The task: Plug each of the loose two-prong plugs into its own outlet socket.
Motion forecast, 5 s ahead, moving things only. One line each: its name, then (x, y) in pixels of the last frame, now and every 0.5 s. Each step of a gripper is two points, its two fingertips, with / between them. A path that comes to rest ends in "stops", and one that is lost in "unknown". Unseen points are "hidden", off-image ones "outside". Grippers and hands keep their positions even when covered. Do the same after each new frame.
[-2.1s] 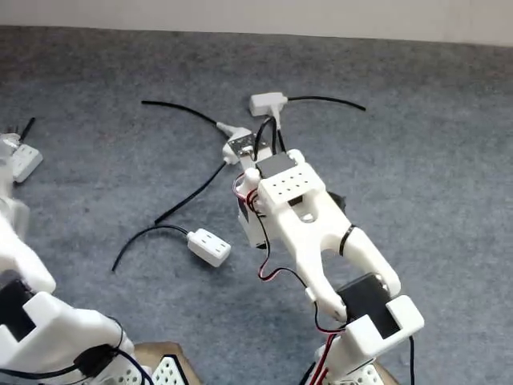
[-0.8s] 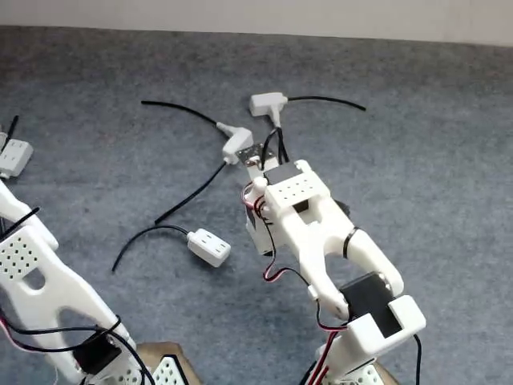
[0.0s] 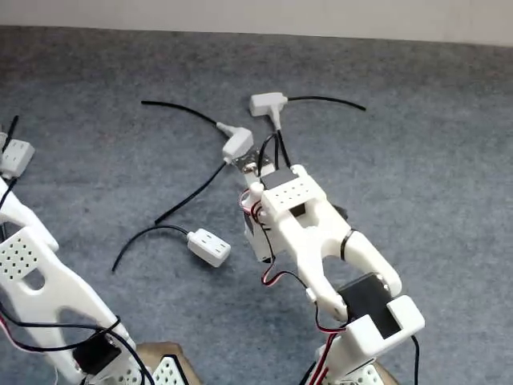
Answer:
white two-prong plug with black cord: (2, 141) (3, 143) (3, 142) (3, 144) (2, 145) (4, 141) hidden hidden hidden hidden (95, 63)
white outlet socket with black cord: (16, 159) (38, 166) (47, 170) (47, 170) (49, 170) (47, 171) (51, 174) (59, 179) (67, 183) (63, 197) (60, 201)
left gripper: outside (2, 176)/(19, 179) (5, 176)/(26, 180) (3, 176)/(20, 180) (2, 176)/(14, 180) (5, 175)/(17, 179) outside outside outside outside (83, 87)/(94, 91)
right gripper: (267, 260)/(276, 257) (267, 260)/(276, 257) (267, 260)/(276, 257) (267, 261)/(276, 258) (267, 261)/(276, 258) (266, 263)/(275, 260) (266, 264)/(275, 261) (266, 265)/(275, 262) (265, 265)/(274, 262) (265, 265)/(274, 262) (313, 252)/(322, 249)

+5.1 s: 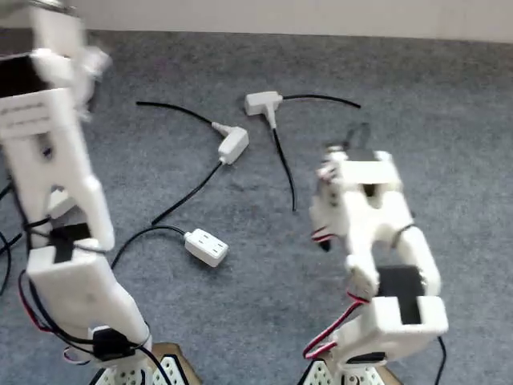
white two-prong plug with black cord: (95, 63) (236, 203) (269, 216) (301, 228) (316, 234) (317, 235) hidden hidden hidden hidden hidden
left gripper: (83, 87)/(94, 91) (216, 201)/(221, 211) (251, 212)/(257, 222) (286, 224)/(293, 234) (277, 215)/(286, 231) (230, 194)/(245, 214) (169, 177)/(196, 191) (108, 160)/(146, 167) (100, 161)/(141, 171) (106, 167)/(147, 182) (99, 169)/(140, 183)
right gripper: (325, 249)/(333, 246) (355, 288)/(364, 288) (364, 286)/(373, 287) (374, 284)/(383, 286) (367, 285)/(378, 287) (344, 280)/(361, 281) (313, 264)/(339, 264) (281, 247)/(317, 247) (278, 239)/(315, 239) (281, 233)/(317, 233) (290, 226)/(320, 233)

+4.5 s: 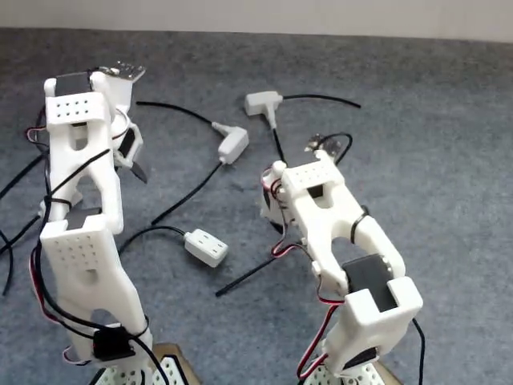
white two-prong plug with black cord: hidden hidden hidden (317, 235) (315, 234) (307, 233) (292, 234) (263, 231) (234, 228) (230, 231) (244, 238)
left gripper: (106, 167)/(147, 182) (99, 169)/(140, 183) (92, 172)/(132, 184) (87, 174)/(128, 185) (83, 175)/(124, 186) (79, 176)/(120, 187) (79, 175)/(120, 185) (80, 170)/(121, 177) (80, 166)/(122, 169) (85, 187)/(126, 190) (93, 225)/(133, 229)
right gripper: (281, 233)/(317, 233) (290, 226)/(320, 233) (298, 219)/(322, 233) (299, 219)/(318, 237) (297, 229)/(310, 244) (299, 237)/(307, 245) (287, 245)/(299, 244) (264, 240)/(272, 234) (241, 235)/(244, 225) (238, 238)/(240, 226) (247, 246)/(253, 234)

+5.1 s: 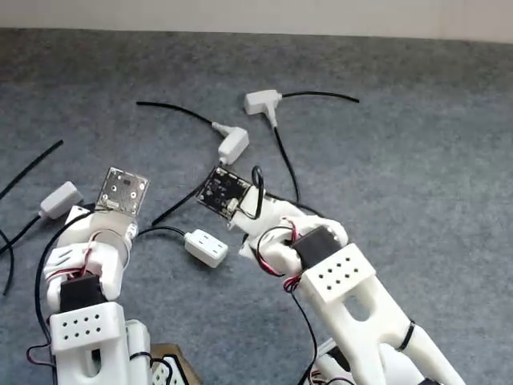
white two-prong plug with black cord: (247, 239) (216, 248) (216, 233) (216, 218) (213, 220) (211, 226) (215, 230) (220, 235) (228, 234) (238, 230) (239, 233)
left gripper: (95, 233)/(135, 237) (117, 229)/(154, 243) (133, 212)/(174, 224) (150, 195)/(195, 205) (159, 193)/(202, 205) (163, 199)/(204, 210) (158, 198)/(200, 206) (148, 192)/(192, 198) (146, 205)/(190, 211) (150, 230)/(190, 238) (140, 242)/(179, 250)
right gripper: (249, 247)/(255, 236) (219, 255)/(224, 243) (218, 241)/(224, 230) (217, 228)/(225, 216) (214, 229)/(222, 218) (214, 235)/(222, 224) (218, 238)/(225, 227) (223, 243)/(230, 232) (230, 242)/(237, 231) (240, 238)/(247, 227) (240, 241)/(247, 229)

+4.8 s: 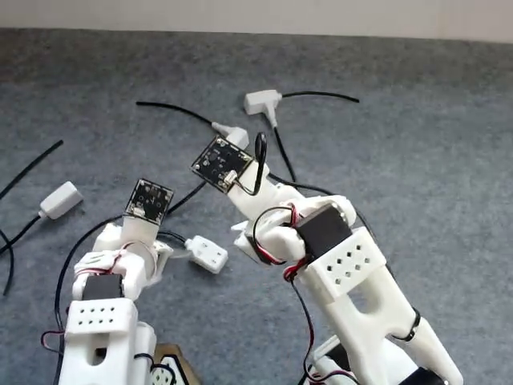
white two-prong plug with black cord: (244, 228) (233, 242) (222, 256) hidden hidden hidden hidden hidden hidden hidden hidden
left gripper: (152, 245)/(191, 254) (121, 239)/(161, 243) (90, 233)/(131, 231) (60, 224)/(102, 217) (46, 221)/(87, 212) (43, 225)/(84, 218) stops
right gripper: (245, 236)/(252, 225) (233, 248)/(239, 237) (220, 259)/(226, 249) (210, 265)/(216, 255) (211, 245)/(219, 235) (212, 242)/(221, 232) (214, 245)/(223, 235) (216, 248)/(225, 239) (216, 249)/(225, 241) (214, 252)/(225, 243) (211, 246)/(226, 235)

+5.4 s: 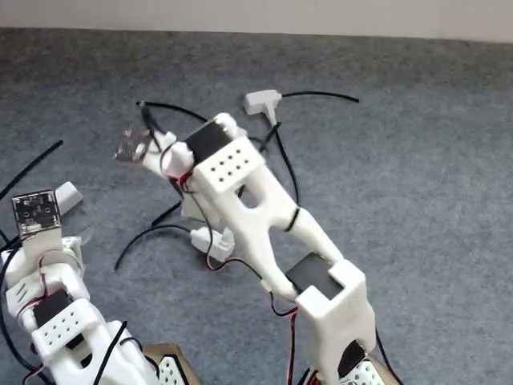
white two-prong plug with black cord: (228, 233) (236, 221) (236, 221) (236, 221) (236, 217) hidden hidden hidden hidden (249, 119) (249, 119)
white outlet socket with curved black cord: (211, 243) (216, 234) (216, 234) (216, 234) (216, 230) hidden hidden hidden hidden (250, 140) (250, 140)
left gripper: (50, 230)/(92, 225) (139, 225)/(178, 243) (186, 248)/(208, 287) (198, 223)/(219, 258) (213, 221)/(227, 253) (218, 209)/(230, 235) (223, 197)/(232, 217) (231, 160)/(240, 179) (230, 130)/(241, 150) (128, 129)/(147, 147) (37, 162)/(70, 172)
right gripper: (202, 218)/(224, 201) (253, 134)/(282, 110) (336, 190)/(365, 180) (322, 257)/(352, 247) (321, 259)/(351, 249) (320, 261)/(349, 250) (318, 263)/(347, 251) (317, 264)/(346, 251) (316, 265)/(344, 253) (308, 272)/(336, 259) (306, 276)/(332, 264)

